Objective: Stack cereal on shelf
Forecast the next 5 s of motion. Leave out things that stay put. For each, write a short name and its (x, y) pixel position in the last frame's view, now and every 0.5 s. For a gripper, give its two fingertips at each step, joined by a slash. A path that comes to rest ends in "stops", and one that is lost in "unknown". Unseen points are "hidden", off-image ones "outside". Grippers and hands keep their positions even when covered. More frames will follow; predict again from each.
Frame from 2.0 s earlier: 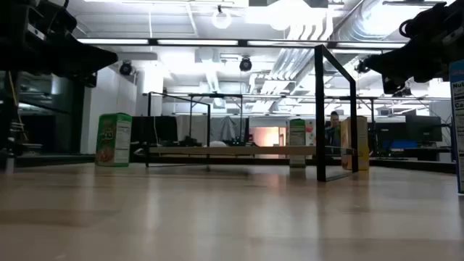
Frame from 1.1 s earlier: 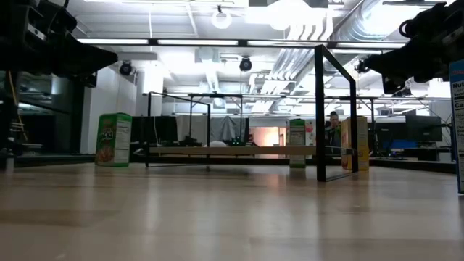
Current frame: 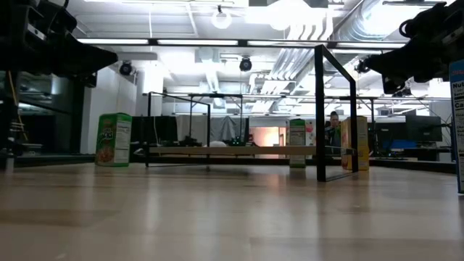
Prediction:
robot's right gripper: (364, 64)/(364, 64) (364, 64)/(364, 64) (364, 64)/(364, 64) (364, 64)/(364, 64) (364, 64)/(364, 64) (364, 64)/(364, 64) (364, 64)/(364, 64) (364, 64)/(364, 64) (364, 64)/(364, 64) (368, 10)/(368, 10) (357, 3)/(357, 4)

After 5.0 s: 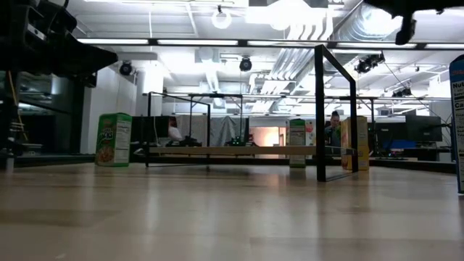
yellow Pops cereal box: (355, 144) (355, 144) (355, 144) (355, 144) (355, 144) (355, 144) (356, 143) (341, 116) (308, 64) (294, 54) (298, 78)
robot's right gripper: (357, 3)/(357, 4) (336, 71)/(357, 78) (337, 112)/(365, 112) (339, 130)/(367, 127) (342, 135)/(367, 133) (345, 135)/(364, 134) (347, 135)/(361, 134) (343, 112)/(354, 113) (306, 48)/(313, 57) (299, 47)/(306, 53) (300, 82)/(306, 85)

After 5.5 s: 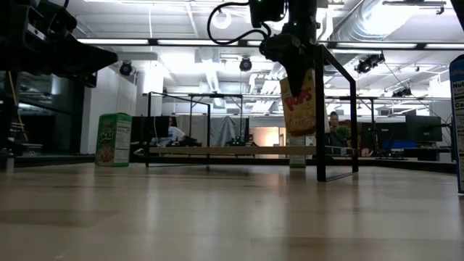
yellow Pops cereal box: (302, 103) (303, 103) (312, 113) stops
robot's right gripper: (297, 96)/(304, 97) (298, 96)/(304, 97) (303, 103)/(311, 104) (303, 102)/(311, 103) (290, 80)/(299, 84) (270, 28)/(276, 36) (321, 16)/(325, 27) outside/(397, 13) outside/(385, 1) outside outside

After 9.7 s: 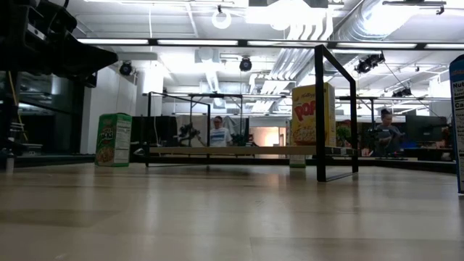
yellow Pops cereal box: hidden hidden hidden (297, 43) (299, 71) (307, 95) (302, 105) (301, 107) (302, 108) (304, 109) (306, 110)
robot's right gripper: outside outside outside (301, 15)/(305, 20) (300, 65)/(304, 66) (304, 82)/(308, 82) (297, 95)/(301, 95) (300, 96)/(305, 96) (301, 95)/(305, 96) (300, 95)/(310, 96) (292, 69)/(301, 72)

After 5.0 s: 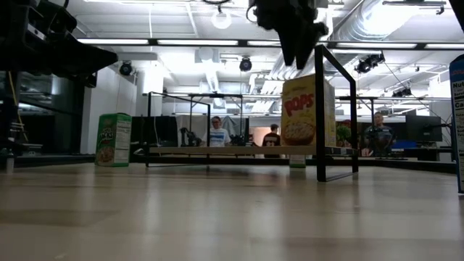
robot's left gripper: (117, 60)/(117, 60) (117, 60)/(117, 60) (117, 60)/(117, 60) (117, 60)/(117, 60) (118, 40)/(118, 40) outside outside outside outside outside outside
robot's right gripper: (291, 66)/(300, 69) (290, 6)/(297, 14) outside/(375, 4) outside outside outside outside outside outside outside outside

